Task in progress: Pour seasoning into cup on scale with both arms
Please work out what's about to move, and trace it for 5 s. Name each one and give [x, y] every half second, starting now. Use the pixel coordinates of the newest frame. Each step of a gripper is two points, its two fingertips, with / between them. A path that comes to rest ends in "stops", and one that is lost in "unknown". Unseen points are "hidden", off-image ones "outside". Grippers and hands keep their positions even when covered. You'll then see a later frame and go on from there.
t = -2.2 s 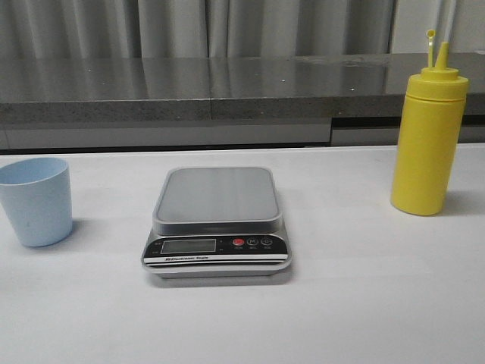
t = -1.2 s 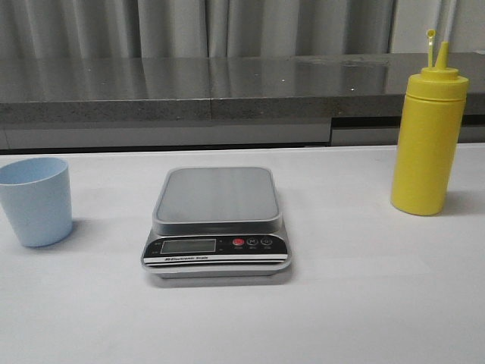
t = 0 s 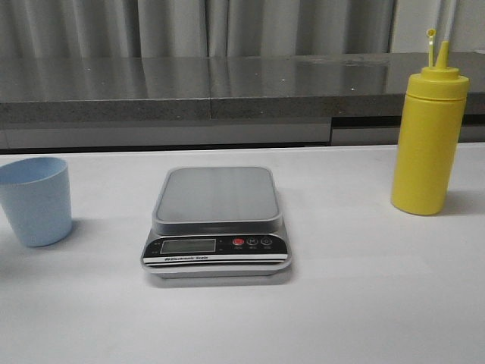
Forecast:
light blue cup: [36, 201] [35, 200] [62, 167] [109, 114] [151, 110] [188, 139] [213, 158] stops
robot's left gripper: outside outside outside [6, 142]/[9, 142] [154, 90]/[156, 90] [174, 137]/[176, 137] [164, 120]/[190, 121] [138, 18]/[143, 17] outside outside outside

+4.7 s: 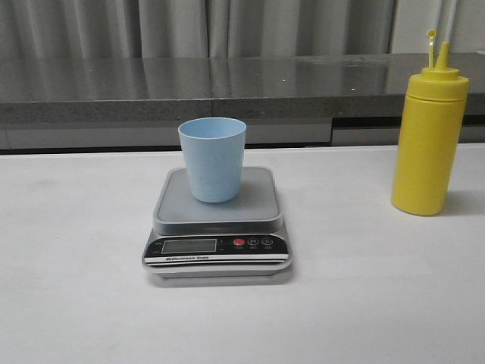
yellow squeeze bottle: [429, 137] [429, 137] [429, 137] [429, 137] [429, 137] [429, 137] [430, 136] [435, 134] [424, 87] [382, 33] [355, 40]
robot's right gripper: outside outside outside outside outside [432, 126]/outside [407, 133]/[458, 133] [418, 131]/[459, 134] [405, 89]/[446, 85] [360, 29]/[397, 10] [330, 67]/[349, 27]

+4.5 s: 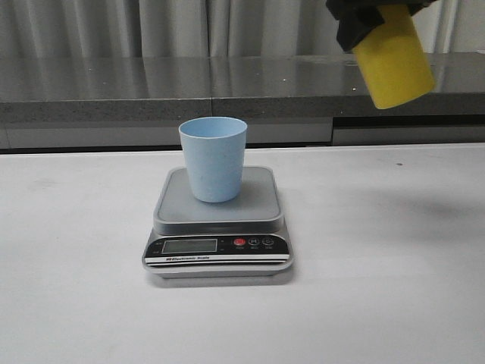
yellow squeeze bottle: [382, 33] [355, 40] [328, 46] [321, 45] [319, 42] [344, 35] [406, 31] [423, 63] [412, 105] [407, 127] [413, 133]
robot's right gripper: [360, 29]/[397, 10] [330, 67]/[349, 27] [323, 63]/[320, 17] [324, 48]/[298, 9] [318, 54]/[290, 19] [323, 59]/[316, 13] [386, 24]/outside [408, 62]/[448, 55] [393, 105]/[429, 103] [387, 127]/[423, 125] [387, 134]/[432, 130]

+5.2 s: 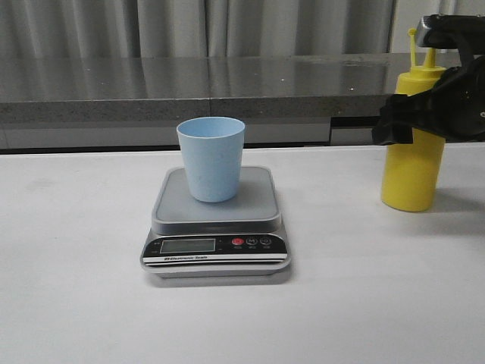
robot's right gripper: [393, 134]/[440, 130] [421, 139]/[474, 135] outside outside stops

